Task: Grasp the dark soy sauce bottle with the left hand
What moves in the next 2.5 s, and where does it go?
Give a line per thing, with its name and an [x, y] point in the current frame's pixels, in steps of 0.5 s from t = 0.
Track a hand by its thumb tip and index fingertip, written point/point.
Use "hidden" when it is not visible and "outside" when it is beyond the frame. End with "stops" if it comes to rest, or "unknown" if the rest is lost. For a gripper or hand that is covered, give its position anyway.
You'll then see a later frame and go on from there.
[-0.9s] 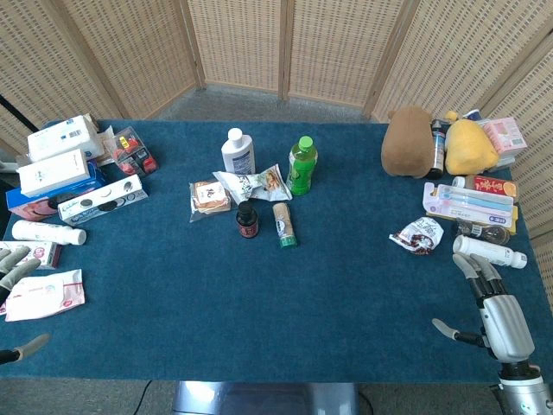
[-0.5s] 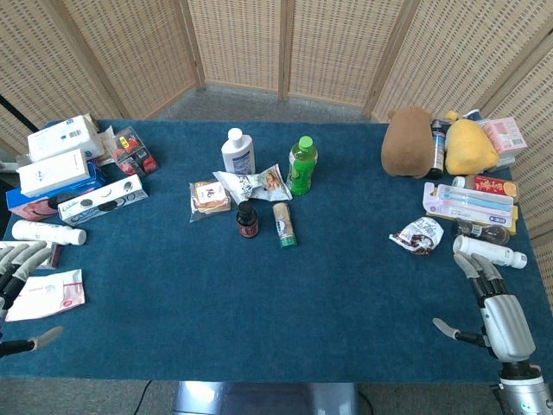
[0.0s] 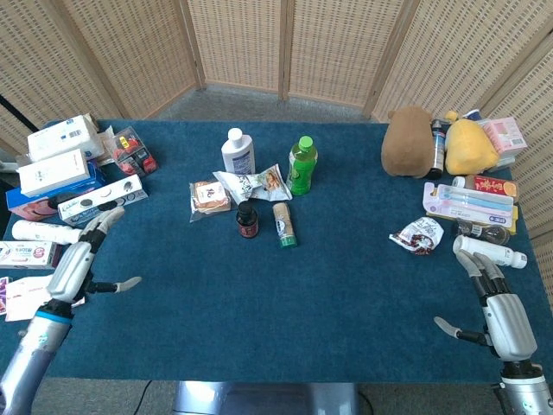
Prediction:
left robot hand: [141, 278]/[124, 210] [191, 258]/[179, 196] [228, 246]/[219, 187] [251, 242]/[242, 184] [254, 236]/[248, 212] [247, 224]/[242, 201]
right robot hand: [435, 318]/[456, 252] [433, 320]/[454, 254] [437, 316]/[461, 252] [442, 314]/[470, 248] stops

